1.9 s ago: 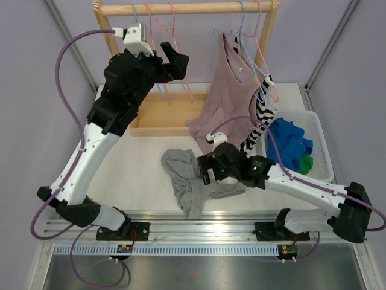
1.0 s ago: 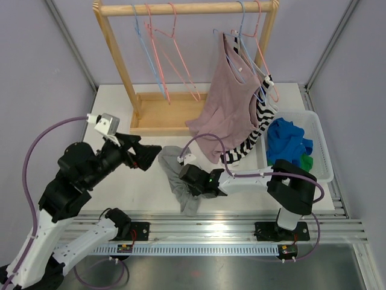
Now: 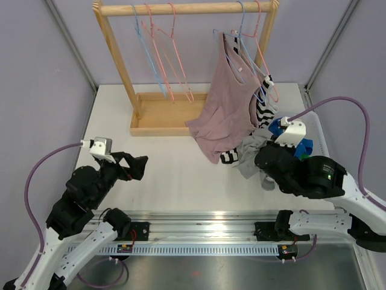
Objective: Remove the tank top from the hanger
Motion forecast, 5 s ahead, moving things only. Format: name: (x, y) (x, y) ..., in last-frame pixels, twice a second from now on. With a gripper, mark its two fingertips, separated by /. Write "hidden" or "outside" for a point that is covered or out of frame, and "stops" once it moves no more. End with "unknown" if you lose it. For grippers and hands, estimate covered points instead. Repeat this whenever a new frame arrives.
gray tank top: (258, 157) (276, 150) (286, 143) stops
mauve tank top: (226, 104) (226, 104) (226, 104) (226, 104) (226, 104) (226, 104) (226, 104) (226, 104) (223, 105) (221, 104) (221, 114)
blue hanger: (240, 54) (240, 54) (240, 54) (240, 54) (240, 54) (240, 54) (240, 54) (239, 54) (235, 55) (235, 53) (229, 73)
robot's right gripper: (264, 149)/(264, 149) (301, 141)/(301, 141) (316, 128)/(317, 128) (291, 143)/(295, 145) (298, 117)/(319, 128) (290, 83)/(311, 92) (239, 68)/(259, 66) (242, 64)/(253, 61) (241, 61)/(241, 61) (240, 56)/(240, 56) (234, 70)/(234, 70)

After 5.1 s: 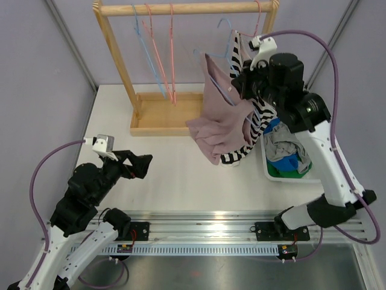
mauve tank top: (221, 116) (220, 140) (214, 155) (215, 155) (212, 158) (207, 166) (218, 178) (212, 184) (204, 184) stops
blue hanger: (228, 76) (228, 129) (217, 152) (217, 155) (218, 161) (221, 168) (226, 134) (251, 95) (232, 81) (215, 64) (199, 48)
robot's left gripper: (131, 151)/(152, 155) (144, 140)/(162, 145) (171, 146)/(188, 152) (175, 145)/(187, 149) (172, 146)/(172, 146) (153, 145)/(153, 145) (192, 174)/(192, 174) (178, 176)/(178, 176) (159, 167)/(173, 174) (152, 169)/(169, 179) (148, 167)/(167, 176)
robot's right gripper: (234, 81)/(234, 81) (234, 144)/(234, 144) (221, 157)/(221, 157) (220, 160)/(220, 160) (223, 166)/(223, 166) (234, 180)/(234, 180) (238, 152)/(238, 152) (253, 113)/(253, 113) (226, 80)/(226, 80) (212, 67)/(212, 67) (200, 50)/(200, 50)

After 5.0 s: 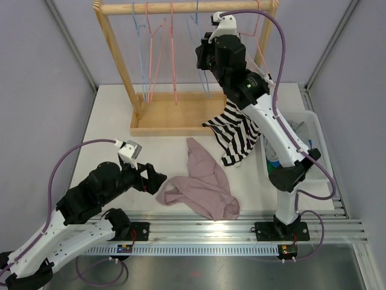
mauve tank top: (202, 185) (202, 185) (202, 185) (202, 186) (231, 172) (284, 144) (301, 139) (293, 142) stops
black-and-white striped tank top: (244, 104) (244, 104) (244, 104) (244, 104) (244, 104) (244, 104) (242, 105) (235, 108) (243, 103) stops
blue hanger: (198, 48) (194, 50) (190, 52) (186, 52) stops
robot's left gripper: (147, 167)/(166, 175) (154, 163)/(175, 168) (188, 167)/(207, 175) (209, 184)/(211, 185) (225, 173)/(225, 174) (285, 128)/(285, 128) (297, 123)/(299, 124) (289, 120)/(307, 136) (239, 148)/(260, 165) (170, 164)/(193, 173) (157, 173)/(177, 183)
robot's right gripper: (198, 50)/(198, 50) (187, 68)/(200, 67) (240, 95)/(266, 91) (238, 150)/(259, 141) (276, 154)/(298, 149) (313, 156)/(334, 152) (317, 158)/(339, 154) (312, 148)/(336, 149) (302, 104)/(335, 108) (262, 63)/(294, 61) (250, 57)/(267, 55)

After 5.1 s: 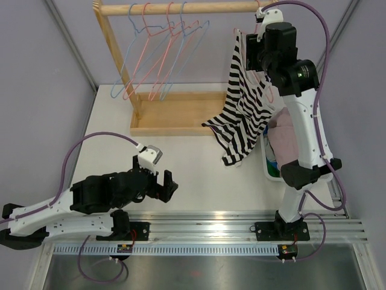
black-and-white striped tank top: (242, 105) (240, 105) (236, 102) (235, 119) (234, 155) (228, 168) (217, 171) (198, 178) (196, 187) (194, 193) (191, 193)
pink hanger: (255, 53) (251, 53) (244, 51) (242, 85) (237, 143) (235, 156) (231, 163) (223, 170) (241, 122) (252, 79) (235, 55)
robot's left gripper: (157, 174)/(177, 185) (155, 177)/(175, 189) (153, 175)/(173, 186) (152, 161)/(174, 169) (166, 140)/(191, 150) (185, 141)/(194, 145) (158, 136)/(158, 136) (150, 143)/(150, 143) (178, 177)/(178, 177) (158, 173)/(159, 173) (157, 173)/(160, 175)
robot's right gripper: (249, 58)/(263, 56) (254, 54)/(254, 54) (246, 48)/(247, 48) (249, 70)/(249, 70) (246, 143)/(246, 143) (244, 158)/(244, 158) (239, 165)/(239, 165) (241, 174)/(241, 174) (244, 130)/(244, 129) (259, 85)/(259, 85) (230, 55)/(230, 55)

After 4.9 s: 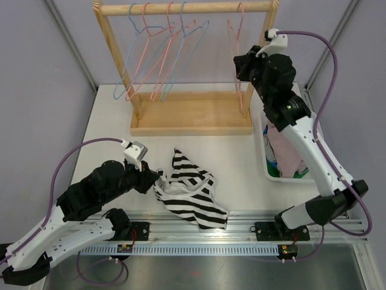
black-and-white striped tank top: (191, 193) (188, 195) (188, 195) (188, 195) (189, 195) (192, 194) (235, 160) (287, 130) (296, 123) (291, 135) (294, 141)
pink hanger: (236, 56) (232, 48) (231, 49) (231, 49) (230, 50) (230, 50) (226, 51) stops
robot's left gripper: (157, 174)/(159, 175) (151, 170)/(165, 178) (143, 166)/(162, 175) (147, 166)/(168, 172) (176, 182)/(196, 192) (196, 194)/(199, 195) (226, 165)/(227, 166) (292, 122)/(292, 122) (287, 121)/(288, 121) (290, 146)/(291, 147) (295, 155)/(301, 161)
robot's right gripper: (237, 58)/(237, 58) (230, 46)/(230, 46) (228, 49)/(228, 49) (220, 64)/(244, 66) (252, 126)/(274, 119) (261, 170)/(277, 156) (285, 183)/(302, 168) (319, 196)/(337, 178) (315, 198)/(332, 182) (301, 193)/(317, 181) (302, 193)/(318, 182)

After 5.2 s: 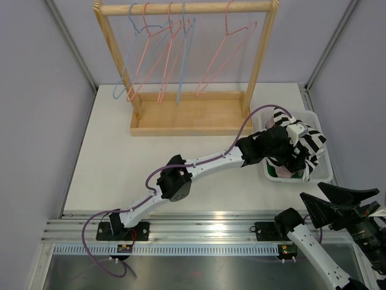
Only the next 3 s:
robot's left gripper: (289, 151)/(304, 165) (280, 118)/(299, 130) (196, 133)/(220, 140) (125, 157)/(151, 156) (97, 157)/(123, 152) stops
robot's right gripper: (303, 191)/(320, 181) (300, 182)/(318, 175) (291, 162)/(317, 162) (275, 158)/(301, 158) (271, 149)/(297, 150) stops

